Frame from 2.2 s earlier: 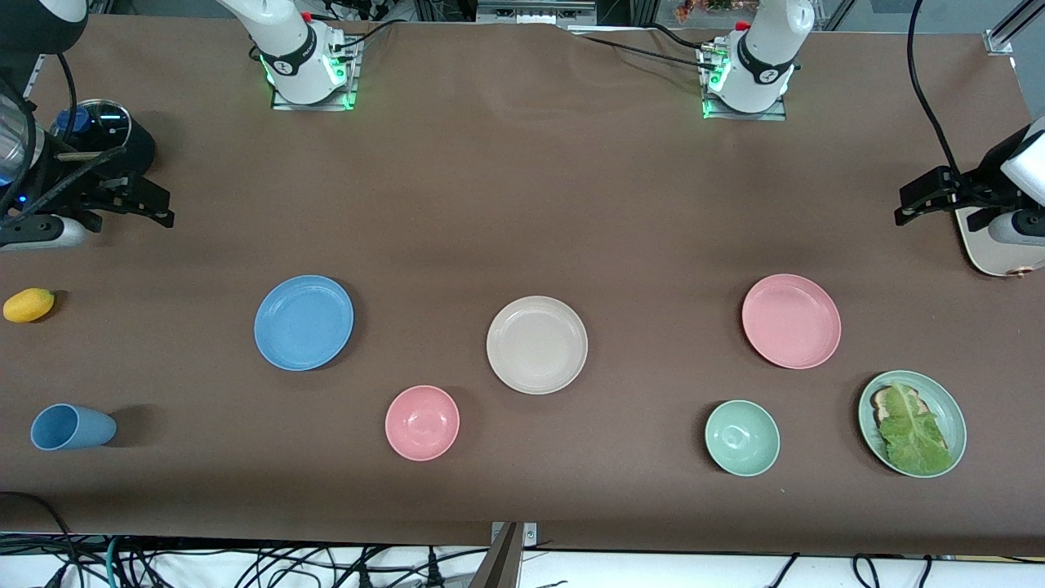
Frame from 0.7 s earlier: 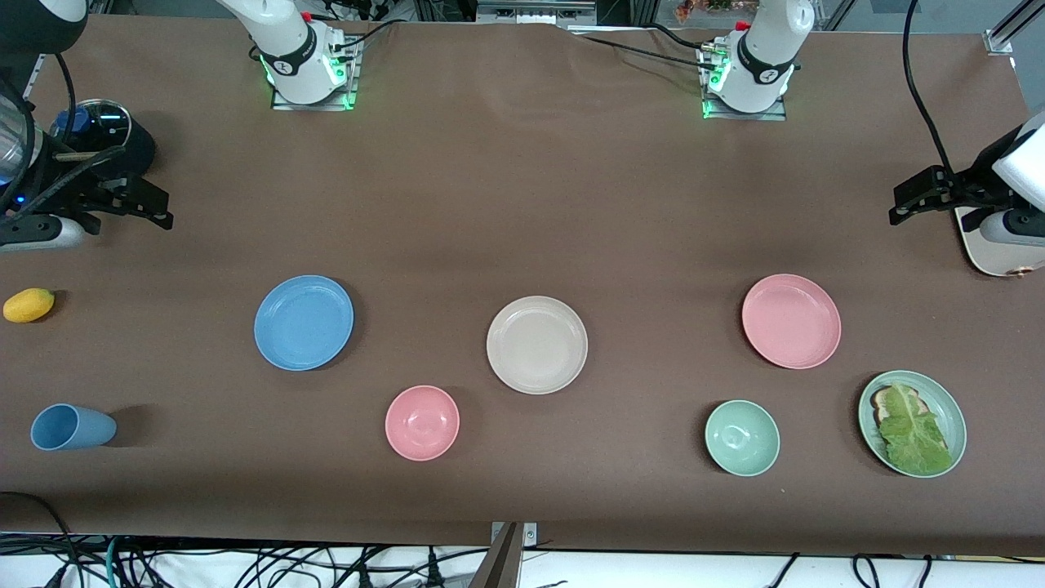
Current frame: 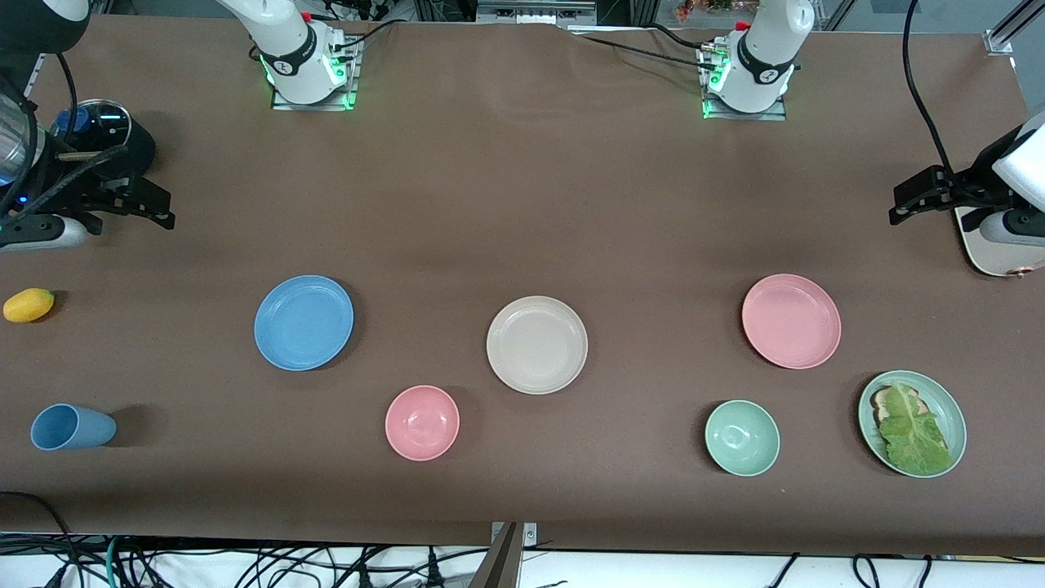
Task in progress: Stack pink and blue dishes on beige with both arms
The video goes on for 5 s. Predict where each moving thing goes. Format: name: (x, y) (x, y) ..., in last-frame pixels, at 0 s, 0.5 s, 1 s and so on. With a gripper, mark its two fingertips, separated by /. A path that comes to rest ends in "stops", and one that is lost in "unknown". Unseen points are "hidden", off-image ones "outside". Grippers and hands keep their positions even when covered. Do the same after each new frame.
robot's left gripper: (894, 218)/(961, 224) (893, 218)/(960, 224) (893, 218)/(960, 224) (893, 218)/(960, 224) (895, 219)/(962, 225) (895, 226)/(960, 231) (854, 268)/(907, 270) (851, 304)/(898, 302) (821, 314)/(864, 314) (818, 310)/(843, 310) (826, 314)/(831, 314)
robot's right gripper: (106, 232)/(172, 227) (106, 232)/(172, 227) (106, 232)/(172, 227) (106, 232)/(172, 227) (106, 232)/(171, 227) (105, 234)/(170, 228) (108, 248)/(172, 244) (139, 264)/(200, 259) (183, 279)/(240, 272) (177, 298)/(230, 293) (207, 305)/(255, 302)

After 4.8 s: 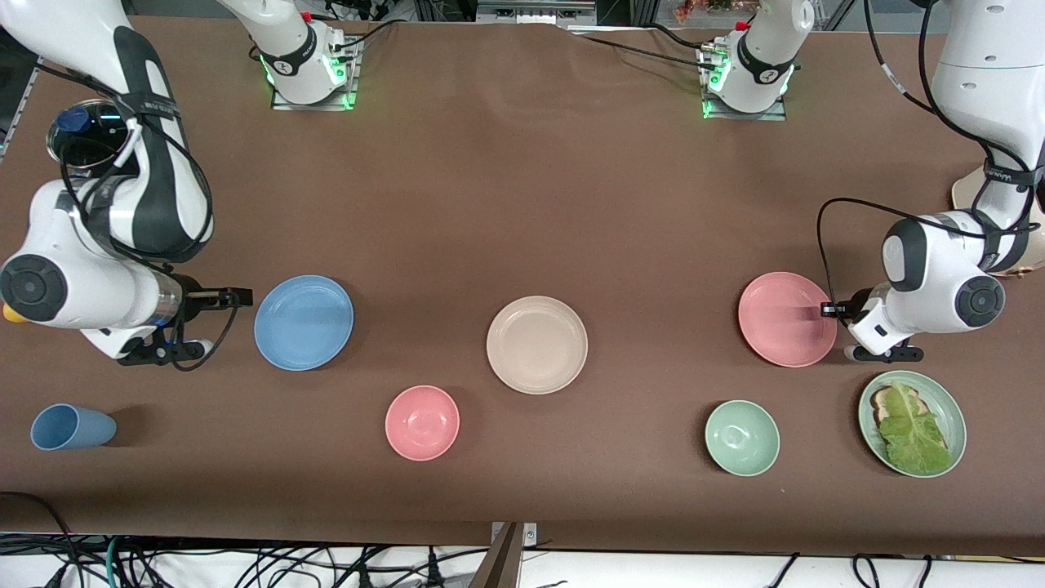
pink plate: (787, 319) (772, 325) (710, 326) (640, 329) (577, 335) (551, 348) (542, 347) stops
blue plate: (304, 322) (304, 322) (304, 322) (304, 322) (304, 322) (305, 322) (305, 323) (301, 326) (363, 323) (474, 331) (516, 333)
robot's left gripper: (826, 312)/(831, 312) (824, 314)/(826, 314) (758, 309)/(760, 308) (668, 295)/(671, 294) (610, 314)/(613, 313) (593, 331)/(596, 329) (604, 344)/(632, 333) (677, 344)/(719, 330) (782, 339)/(825, 327) (842, 310)/(893, 303) (862, 265)/(923, 261)
robot's right gripper: (200, 307)/(249, 303) (214, 306)/(259, 303) (226, 304)/(268, 302) (234, 312)/(274, 311) (248, 315)/(281, 315) (259, 316)/(273, 315) (264, 316)/(266, 316) (248, 331)/(251, 331) (301, 330)/(303, 330) (420, 328)/(422, 328) (469, 323)/(471, 323)

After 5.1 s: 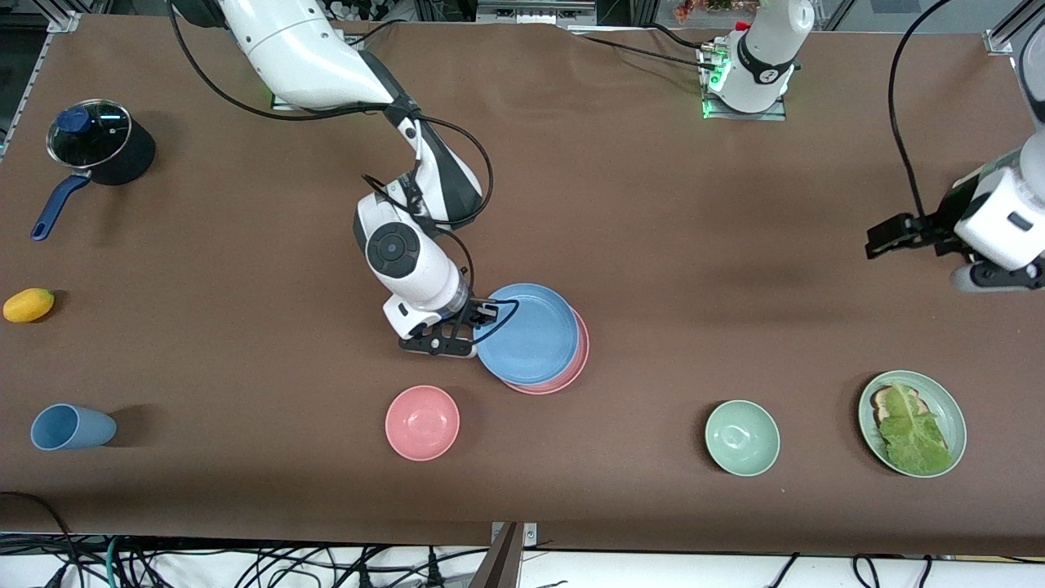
robot's left gripper: (871, 251)/(934, 248) (896, 210)/(964, 208) (898, 206)/(965, 203) (903, 208)/(971, 204) stops
robot's right gripper: (476, 325)/(478, 325) (488, 325)/(489, 325) (492, 323)/(494, 323) (483, 334)/(489, 334) (469, 338)/(497, 339) (393, 366)/(435, 363) (246, 325)/(303, 318) (152, 256)/(211, 249) (137, 209)/(199, 203) (130, 215)/(191, 209) unknown

